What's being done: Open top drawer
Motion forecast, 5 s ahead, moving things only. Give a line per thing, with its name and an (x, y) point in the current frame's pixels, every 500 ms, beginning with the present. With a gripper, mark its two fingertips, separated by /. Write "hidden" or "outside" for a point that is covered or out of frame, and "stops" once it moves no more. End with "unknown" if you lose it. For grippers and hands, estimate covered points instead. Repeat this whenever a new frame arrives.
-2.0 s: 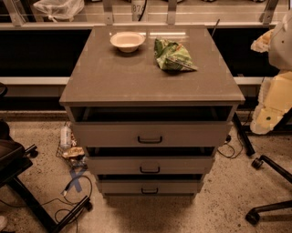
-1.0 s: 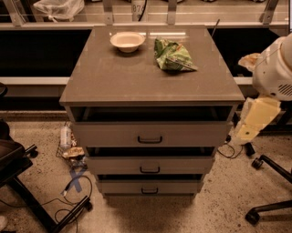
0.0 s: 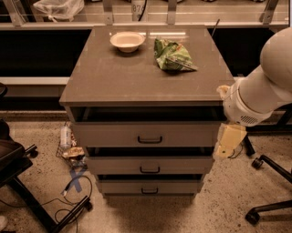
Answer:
robot gripper with yellow fingers: (219, 157)/(218, 90) (215, 163)/(211, 100) (211, 169)/(204, 111) (205, 172)/(196, 118) (198, 169)/(188, 117) (194, 165)/(184, 116) (192, 160)/(183, 118) (188, 146)/(183, 124) (187, 140)/(184, 128) stops

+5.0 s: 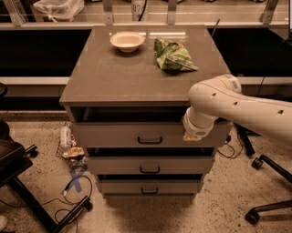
gray drawer with black handle: (151, 129) (151, 129) (151, 129) (151, 129) (151, 129) (151, 129) (151, 128) (150, 132) (150, 134) stops
robot gripper with yellow fingers: (187, 139)/(184, 129) (187, 139)/(184, 129) (187, 139)/(184, 129) (188, 146)/(183, 125) (189, 153)/(183, 121) (190, 157)/(183, 120) (191, 160)/(182, 119) (191, 153)/(185, 126) (191, 149)/(187, 130) (191, 146)/(188, 133) (192, 145)/(188, 134)

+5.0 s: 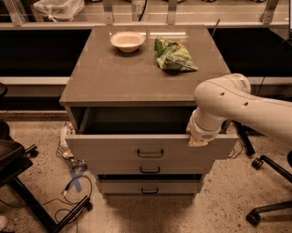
robot gripper with yellow fingers: (192, 145)/(188, 134) (192, 145)/(188, 134) (192, 145)/(188, 134) (192, 145)/(188, 134) (192, 145)/(188, 134) (192, 146)/(188, 134) (192, 148)/(188, 135) (196, 161)/(188, 130) (197, 165)/(188, 127) (199, 168)/(190, 129) (201, 170)/(196, 142)

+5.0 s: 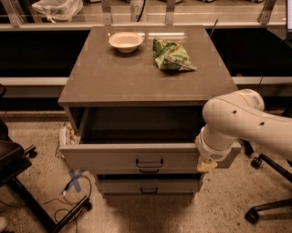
gray drawer with black handle: (150, 140) (151, 145) (151, 149) (151, 152) stops
robot gripper with yellow fingers: (201, 170)/(196, 142) (202, 169)/(199, 152) (205, 172)/(201, 159) (207, 177)/(202, 165) (208, 179)/(203, 166) (209, 182)/(202, 163) (213, 191)/(202, 154) (217, 196)/(202, 137) (218, 181)/(203, 122) (214, 147)/(206, 130) (214, 141)/(211, 135)

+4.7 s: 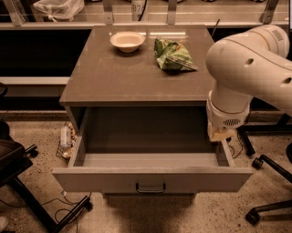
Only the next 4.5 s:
gray drawer with black handle: (151, 153) (151, 153) (151, 153) (151, 153) (151, 153) (152, 157) (152, 165) (152, 170) stops
robot gripper with yellow fingers: (213, 140)/(210, 134) (215, 142)/(212, 135) (210, 145)/(207, 139) (201, 151)/(198, 145) (193, 160)/(191, 154) (190, 171)/(188, 165) (194, 184)/(192, 178) (195, 187)/(193, 181) (198, 190)/(193, 172) (200, 193)/(193, 164)

